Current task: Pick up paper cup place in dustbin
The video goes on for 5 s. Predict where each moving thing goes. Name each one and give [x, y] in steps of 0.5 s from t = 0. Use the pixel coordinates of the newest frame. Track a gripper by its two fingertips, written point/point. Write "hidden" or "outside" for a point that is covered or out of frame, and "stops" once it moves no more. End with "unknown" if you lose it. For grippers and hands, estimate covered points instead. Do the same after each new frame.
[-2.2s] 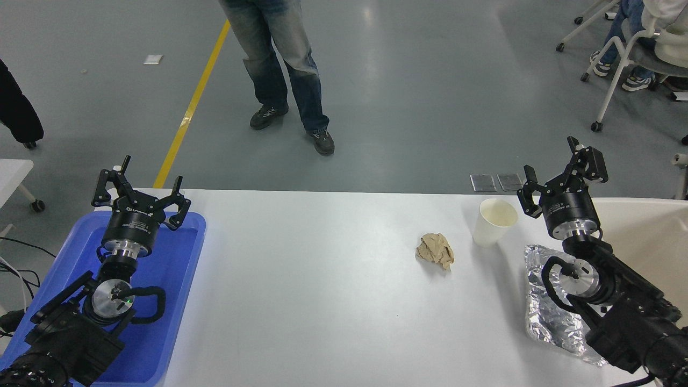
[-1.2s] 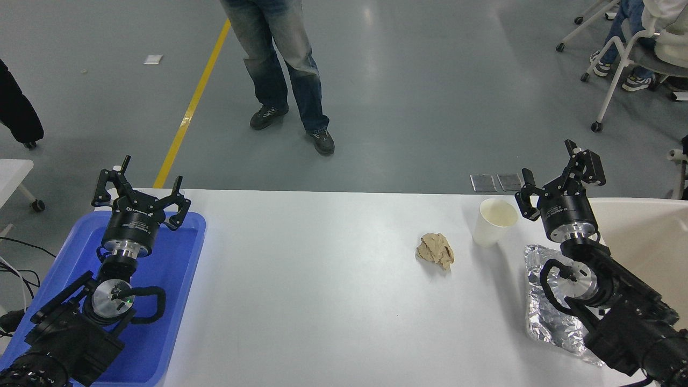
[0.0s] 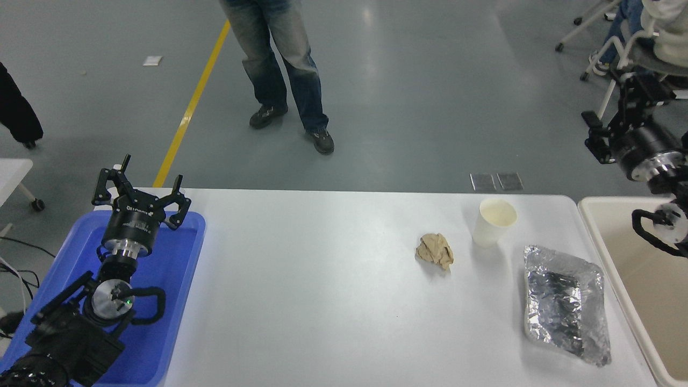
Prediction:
robot's right gripper: [613, 72]/[587, 113] [605, 69]/[627, 105] [590, 110]/[635, 136] [584, 116]/[640, 135] [565, 129]/[623, 144] [551, 174]/[604, 188] [513, 195]/[558, 203] [499, 198]/[539, 209] [495, 213]/[528, 224] [508, 224]/[508, 224] [497, 221]/[497, 221]

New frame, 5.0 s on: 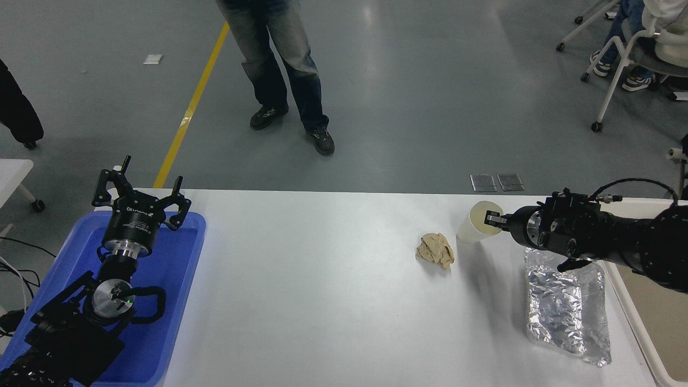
white paper cup: [479, 221] [510, 177] [569, 120] [587, 111] [637, 120] hidden hidden [684, 282] [682, 287] hidden hidden
robot's right gripper: [497, 221]/[497, 221] [534, 169]/[534, 169] [594, 118]/[594, 118] [617, 105]/[617, 105] [658, 119]/[658, 119] outside outside outside outside [682, 254]/outside [622, 171]/[672, 186]

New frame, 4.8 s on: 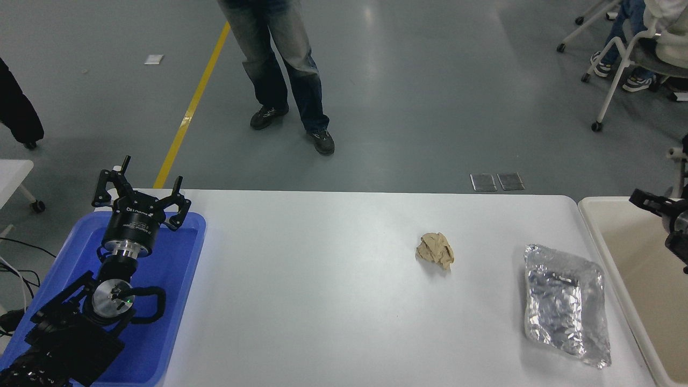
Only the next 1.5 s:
robot's right gripper: [648, 196]/outside [579, 150]/[630, 161] [551, 170]/[606, 178] [549, 155]/[608, 162]

